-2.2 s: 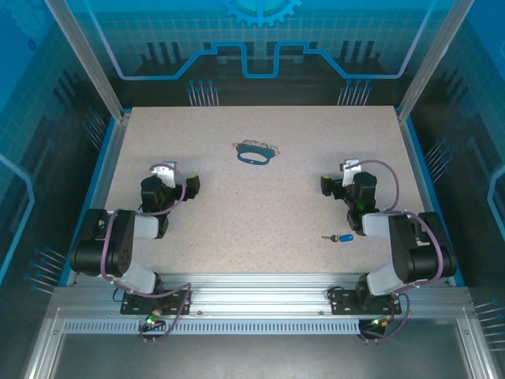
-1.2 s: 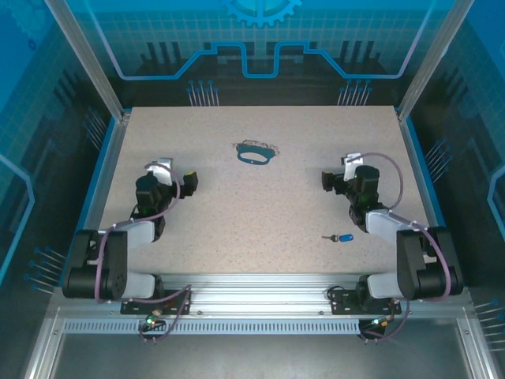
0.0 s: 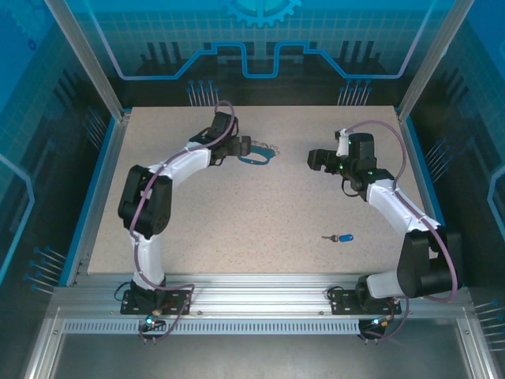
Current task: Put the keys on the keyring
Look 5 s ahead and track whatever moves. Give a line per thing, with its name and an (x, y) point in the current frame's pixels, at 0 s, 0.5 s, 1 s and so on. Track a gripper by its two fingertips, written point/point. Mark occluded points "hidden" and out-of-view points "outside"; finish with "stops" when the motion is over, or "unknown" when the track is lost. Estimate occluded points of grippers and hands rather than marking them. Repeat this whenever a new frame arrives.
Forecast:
metal key holder with rings: (256, 152) (256, 152) (256, 154) (255, 160) (255, 165) (251, 197) stops
robot's left gripper: (218, 144)/(243, 145) (229, 143)/(254, 149) (232, 149)/(255, 157) (232, 152)/(255, 160) (231, 160)/(254, 170) (223, 190)/(246, 202) (230, 186)/(256, 193) (228, 179)/(253, 180) (222, 182)/(247, 181) stops
robot's right gripper: (312, 156)/(335, 158) (309, 164)/(331, 168) (311, 162)/(334, 166) (315, 164)/(339, 168) (315, 168)/(339, 172) (305, 186)/(327, 189) (278, 203)/(291, 199) (260, 200)/(271, 195) (257, 198)/(269, 193) (263, 206)/(276, 201) (257, 200)/(269, 195)

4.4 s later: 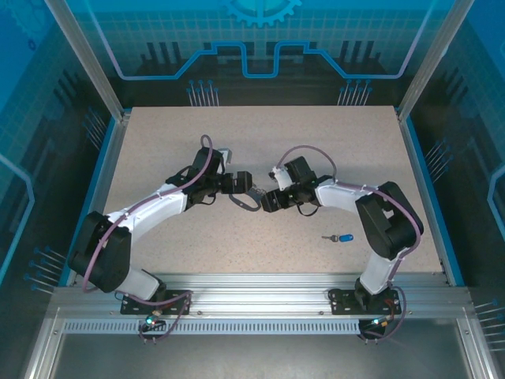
robot's right gripper: (263, 205)/(276, 200) (258, 201)/(270, 196) (263, 201)/(276, 196) (269, 212)/(281, 203) (266, 208)/(275, 200) (267, 207)/(270, 204) (261, 209)/(262, 208) (266, 204)/(274, 199) (268, 209)/(277, 202) (267, 210)/(275, 202) (267, 206)/(271, 202)

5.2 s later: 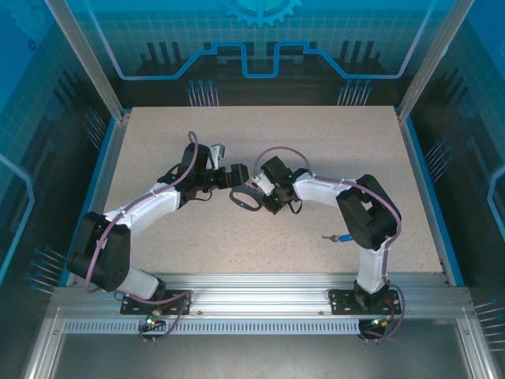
metal key holder with rings: (249, 197) (247, 194) (266, 196) (271, 192) (272, 187) (273, 182) (274, 180) (276, 181) (278, 181) stops
robot's left gripper: (226, 178)/(247, 174) (225, 178)/(246, 173) (222, 172)/(243, 167) (227, 170)/(244, 167) (250, 154)/(257, 153) (265, 158)/(269, 159) (271, 160)/(273, 161) (273, 159)/(274, 159) stops
robot's right gripper: (268, 205)/(270, 203) (266, 199)/(267, 198) (270, 182)/(270, 181) (274, 175)/(274, 175) (270, 168)/(270, 167) (272, 165)/(272, 165) (273, 162)/(273, 161) (274, 163)/(274, 163) (276, 164)/(277, 162) (282, 159)/(283, 156) (282, 163)/(282, 162)

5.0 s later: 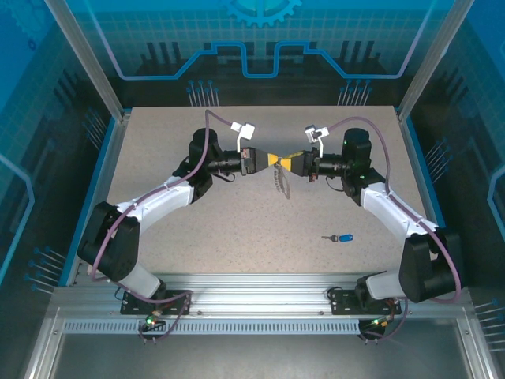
metal key holder with rings: (282, 180) (280, 172) (279, 164) (277, 161) (276, 161) (274, 163) (274, 163) (275, 163) (275, 165) (273, 171) (272, 172)
robot's left gripper: (277, 159)/(277, 159) (268, 152)/(273, 154) (262, 139)/(267, 143) (270, 139)/(272, 141) (272, 140)/(274, 143) (273, 140)/(276, 143) (273, 142)/(275, 144) (275, 143)/(276, 144) (276, 144)/(276, 144) (271, 152)/(271, 153) (269, 154)/(270, 154)
robot's right gripper: (282, 162)/(282, 162) (284, 158)/(284, 158) (286, 143)/(286, 143) (282, 141)/(282, 141) (281, 141)/(281, 141) (279, 143)/(279, 143) (279, 143)/(279, 143) (279, 143)/(279, 143) (280, 143)/(283, 140) (317, 155)/(328, 161) (335, 217)/(347, 229)

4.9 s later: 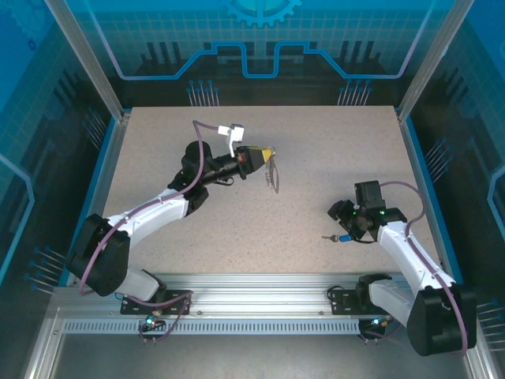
metal key holder with rings: (272, 171) (269, 177) (268, 178) (269, 177) (270, 179) (270, 181) (272, 183) stops
key with blue tag: (339, 238) (339, 238) (338, 237) (332, 234) (326, 229) (326, 229) (326, 229) (325, 228) (322, 226) (320, 224) (318, 224)
robot's left gripper: (270, 152)/(270, 152) (269, 158)/(269, 158) (267, 158)/(267, 158) (267, 158)/(268, 158) (269, 160)/(269, 160) (271, 163)/(272, 163) stops
robot's right gripper: (332, 213)/(344, 224) (332, 228)/(344, 241) (328, 227)/(339, 238) (325, 223)/(332, 230) (322, 223)/(323, 223) (316, 212)/(318, 214) (319, 215)/(330, 223) (319, 220)/(328, 227) (322, 220)/(326, 223) (320, 219)/(321, 219) (307, 198)/(310, 199)

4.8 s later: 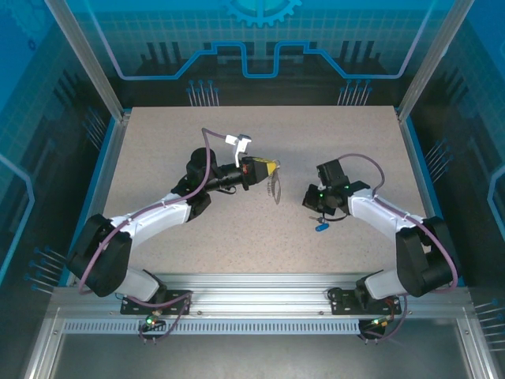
key with blue tag: (320, 224) (315, 223) (310, 223) (305, 222) (305, 222) (306, 221) (307, 220) (301, 220) (301, 220) (299, 220) (296, 220)
robot's right gripper: (307, 203)/(308, 203) (317, 205)/(330, 210) (311, 217)/(324, 223) (295, 208)/(306, 212) (308, 215)/(319, 221) (307, 219)/(319, 225) (309, 220)/(315, 223) (302, 210)/(304, 211) (302, 214)/(310, 218) (299, 214)/(307, 217) (299, 213)/(302, 215)

